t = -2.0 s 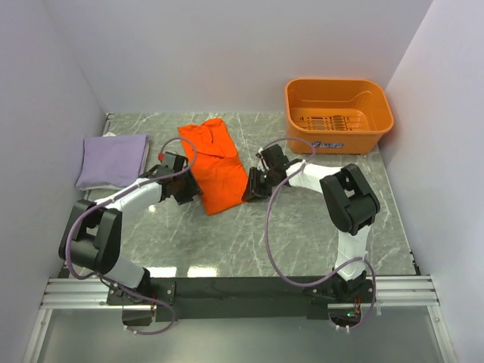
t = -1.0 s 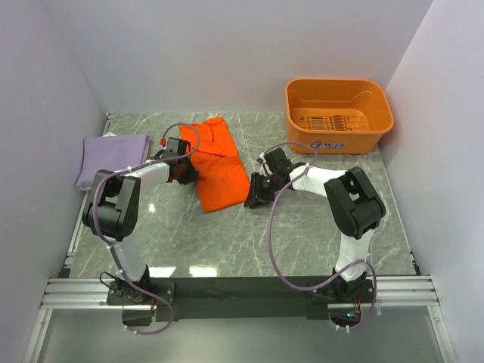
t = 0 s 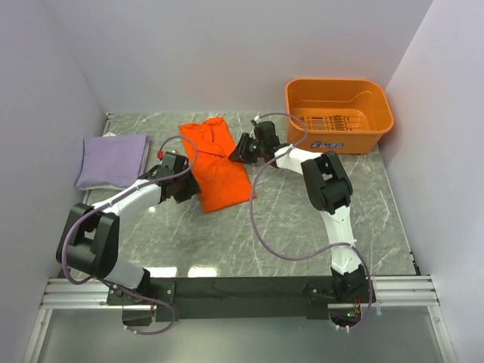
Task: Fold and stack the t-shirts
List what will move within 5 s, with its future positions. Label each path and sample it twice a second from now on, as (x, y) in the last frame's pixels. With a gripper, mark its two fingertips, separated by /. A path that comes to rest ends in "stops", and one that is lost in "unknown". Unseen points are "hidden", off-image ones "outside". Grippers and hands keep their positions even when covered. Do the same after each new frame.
orange t-shirt: (216, 165) (216, 165) (216, 165) (216, 165) (216, 166) (216, 167) (231, 208) (231, 204) (226, 199) (224, 195) (224, 190)
robot's left gripper: (191, 197)/(201, 191) (197, 210)/(207, 204) (200, 213)/(210, 207) (202, 210)/(211, 206) (204, 210)/(211, 207) (210, 212)/(210, 212) (218, 257)/(218, 257) (211, 227)/(211, 227) (197, 198)/(197, 198) (196, 182)/(196, 182) (197, 180)/(197, 180)
robot's right gripper: (230, 158)/(233, 159) (235, 157)/(242, 159) (246, 180)/(258, 181) (245, 195)/(257, 195) (248, 198)/(256, 197) (251, 200)/(251, 200) (272, 243)/(272, 243) (266, 214)/(266, 214) (245, 179)/(245, 179) (242, 166)/(242, 166) (241, 163)/(241, 163)

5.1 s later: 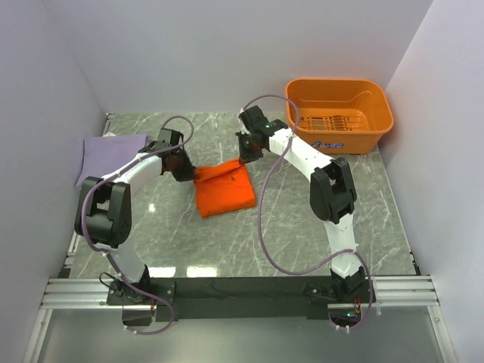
robot's left gripper: (197, 177)/(198, 177) (186, 178)/(198, 171) (203, 176)/(207, 175) (205, 170)/(212, 166) (207, 157)/(210, 155) (206, 162)/(208, 160) (203, 173)/(206, 171) (205, 206)/(205, 206) (184, 188)/(190, 183) (141, 179)/(163, 166) (133, 185)/(157, 173)
robot's right gripper: (242, 163)/(242, 163) (245, 166)/(252, 166) (226, 167)/(232, 167) (235, 156)/(240, 157) (231, 142)/(234, 144) (234, 157)/(237, 159) (232, 163)/(235, 165) (241, 197)/(243, 198) (212, 179)/(214, 180) (207, 197)/(209, 198) (209, 178)/(211, 179)

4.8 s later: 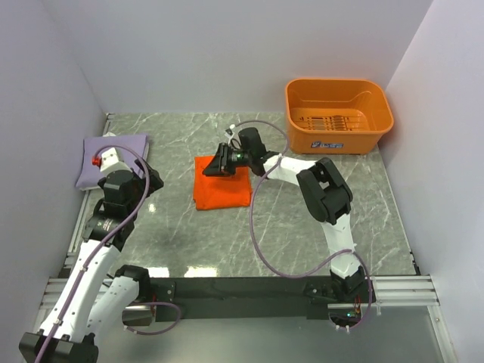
orange t-shirt: (222, 182) (222, 182) (222, 183) (222, 183) (222, 182) (222, 181) (222, 181) (223, 181) (224, 180) (221, 181) (193, 170)
robot's left gripper: (133, 185)/(156, 172) (134, 186)/(158, 174) (137, 187)/(160, 175) (138, 187)/(161, 176) (136, 190)/(158, 176) (134, 195)/(153, 179) (146, 197)/(163, 181) (179, 200)/(192, 182) (199, 193)/(209, 174) (207, 185)/(208, 184) (180, 167)/(180, 167)
robot's right gripper: (204, 174)/(206, 175) (213, 178)/(215, 180) (213, 152)/(215, 154) (217, 158)/(222, 160) (194, 186)/(205, 179) (199, 213)/(207, 204) (205, 205)/(205, 205) (208, 197)/(208, 197) (209, 198)/(209, 198) (207, 198)/(207, 198) (211, 196)/(223, 187)

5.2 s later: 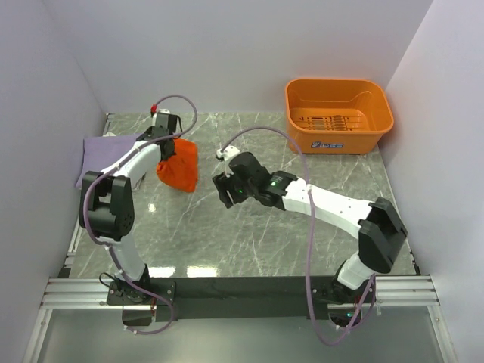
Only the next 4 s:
orange t-shirt: (178, 164) (144, 157) (126, 154) (121, 155) (118, 155) stops
robot's left gripper: (160, 154)/(161, 154) (129, 141)/(129, 141) (105, 136)/(106, 136) (104, 152)/(106, 152) (99, 145)/(100, 145) (79, 144)/(105, 143) (95, 124)/(120, 111) (80, 150)/(106, 132) (64, 203)/(89, 186)
robot's right gripper: (221, 198)/(235, 188) (239, 197)/(254, 188) (240, 192)/(255, 183) (242, 195)/(256, 185) (242, 194)/(257, 185) (247, 187)/(262, 178) (292, 161)/(312, 162) (320, 156)/(347, 162) (341, 158)/(368, 165)

